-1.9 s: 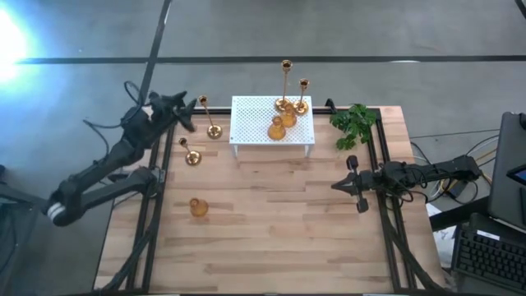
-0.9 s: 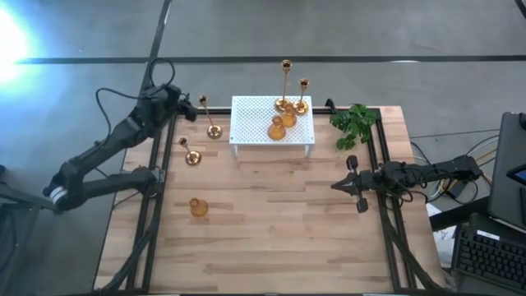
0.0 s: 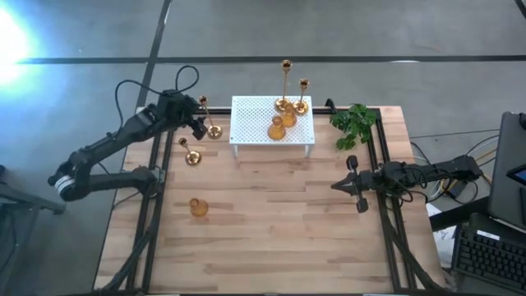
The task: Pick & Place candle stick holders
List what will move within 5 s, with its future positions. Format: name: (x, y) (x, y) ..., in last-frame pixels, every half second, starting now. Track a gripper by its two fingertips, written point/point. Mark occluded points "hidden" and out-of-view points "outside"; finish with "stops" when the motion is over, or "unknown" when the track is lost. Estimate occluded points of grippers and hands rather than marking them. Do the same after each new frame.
tall gold candlestick holder: (210, 119) (210, 119) (210, 118) (209, 117) (207, 115) (204, 109) (199, 93) (217, 82) (233, 80) (242, 81) (250, 83)
robot's left gripper: (198, 107)/(206, 115) (203, 105)/(211, 112) (207, 106)/(214, 113) (209, 108)/(210, 109) (208, 107)/(209, 108) (206, 102)/(206, 102) (199, 85)/(200, 85) (211, 72)/(211, 73) (230, 69)/(230, 70) (240, 71)/(241, 72) (248, 73)/(249, 74)

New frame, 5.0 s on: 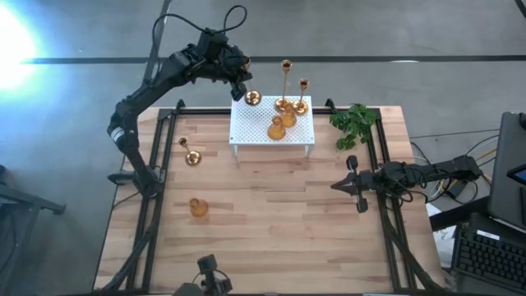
tall gold candlestick holder: (250, 83) (257, 85) (261, 87) stops
robot's left gripper: (248, 73)/(249, 74) (255, 75)/(255, 76) (261, 78)/(261, 78) (260, 79)/(261, 80) (261, 80)/(262, 81) (263, 81)/(263, 82) (263, 81)/(263, 82) (263, 81)/(264, 83) (263, 77)/(264, 80) (259, 74)/(262, 81) (252, 73)/(257, 83)

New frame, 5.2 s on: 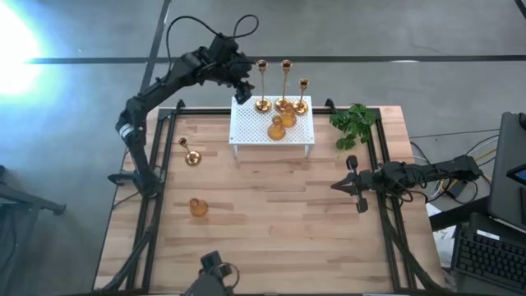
robot's left gripper: (246, 74)/(251, 85) (223, 85)/(229, 95) (200, 98)/(209, 107) (189, 137)/(200, 142) (188, 156)/(199, 159) (188, 167)/(200, 169) (188, 168)/(199, 168) (187, 161)/(198, 160) (189, 155)/(199, 155) (194, 151)/(196, 151) (195, 150)/(195, 150)

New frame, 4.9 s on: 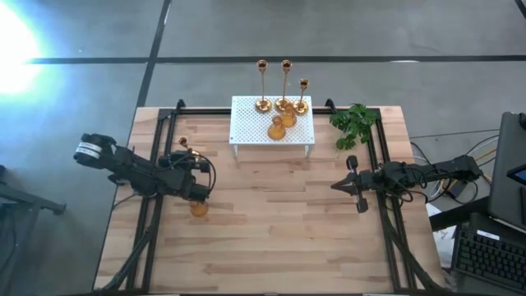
short gold candlestick holder: (190, 152) (190, 152) (190, 152) (190, 152) (190, 152) (190, 152) (190, 152) (190, 151) (192, 149) (197, 144) (206, 136)
robot's left gripper: (195, 150)/(195, 150) (195, 150)/(195, 150) (195, 151)/(195, 151) (193, 153)/(199, 153) (189, 160)/(202, 161) (186, 151)/(199, 152) (184, 144)/(196, 145) (189, 144)/(190, 145) (191, 143)/(192, 143) (192, 134)/(194, 134) (206, 126)/(207, 127)

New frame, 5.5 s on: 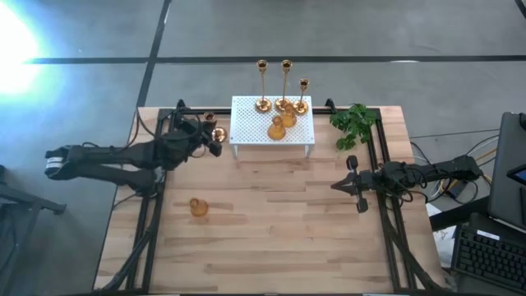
short gold candlestick holder: (215, 127) (218, 117) (224, 112) (236, 103) (239, 98) stops
robot's left gripper: (212, 117)/(214, 118) (215, 106)/(216, 107) (222, 100)/(223, 101) (237, 91)/(238, 93) (238, 86)/(239, 87) (243, 86)/(243, 88) stops

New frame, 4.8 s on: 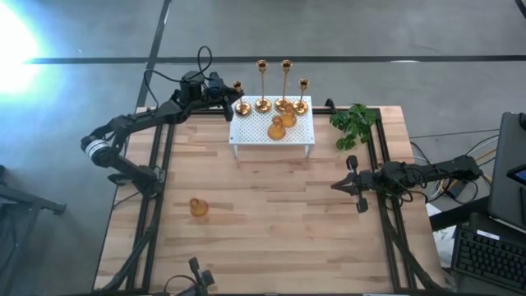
robot's left gripper: (241, 89)/(242, 91) (241, 88)/(242, 91) (241, 87)/(242, 90) (239, 84)/(244, 93) (237, 82)/(244, 93) (235, 89)/(242, 101) (215, 94)/(224, 106) (195, 123)/(202, 133) (180, 151)/(189, 157) (185, 170)/(196, 174) (194, 186)/(206, 190)

